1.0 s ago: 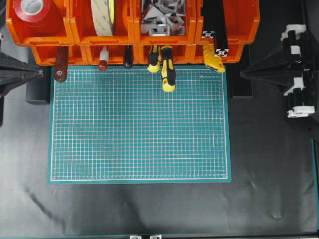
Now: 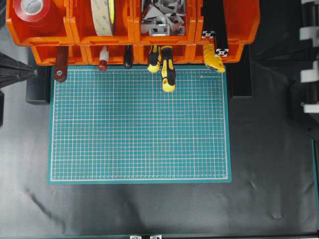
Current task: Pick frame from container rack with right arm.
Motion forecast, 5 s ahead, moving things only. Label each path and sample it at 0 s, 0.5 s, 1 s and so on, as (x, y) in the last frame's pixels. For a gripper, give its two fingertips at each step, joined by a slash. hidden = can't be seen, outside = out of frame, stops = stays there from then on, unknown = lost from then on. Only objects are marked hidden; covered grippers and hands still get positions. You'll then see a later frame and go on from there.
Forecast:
black aluminium extrusion frame: (220, 24) (220, 24) (220, 24) (220, 24) (220, 25) (221, 25) (221, 25) (231, 37) (228, 93) (206, 150) (175, 155)
robot's left gripper: (28, 62)/(28, 67) (27, 58)/(27, 63) (27, 58)/(26, 62) (27, 58)/(26, 63) (27, 58)/(27, 63) (27, 58)/(27, 63) (25, 57)/(24, 62) (24, 57)/(24, 62) (13, 53)/(13, 58) outside (1, 47)/(0, 52)
robot's right gripper: (254, 64)/(253, 57) (242, 60)/(244, 54) (236, 76)/(240, 49) (222, 77)/(229, 41) (211, 61)/(218, 24) (211, 56)/(215, 34) (217, 52)/(221, 38) (225, 60)/(231, 47) (225, 128)/(230, 120) (210, 194)/(209, 188) (182, 179)/(177, 173)

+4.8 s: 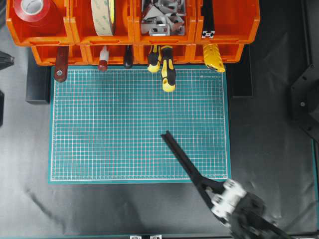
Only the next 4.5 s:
black aluminium extrusion frame: (185, 161) (158, 145) (151, 137) (146, 132) (146, 132) (147, 134) (147, 137) stops
robot's left gripper: outside (0, 46)/outside (2, 47)/(1, 52) (1, 47)/(1, 51) outside outside outside outside outside unknown
robot's right gripper: (195, 187)/(191, 181) (167, 162)/(160, 156) (156, 148)/(149, 141) (152, 146)/(145, 139) (154, 152)/(141, 138) (161, 162)/(145, 139) (159, 175)/(151, 144) (161, 178)/(157, 143) (184, 158)/(187, 117) unknown

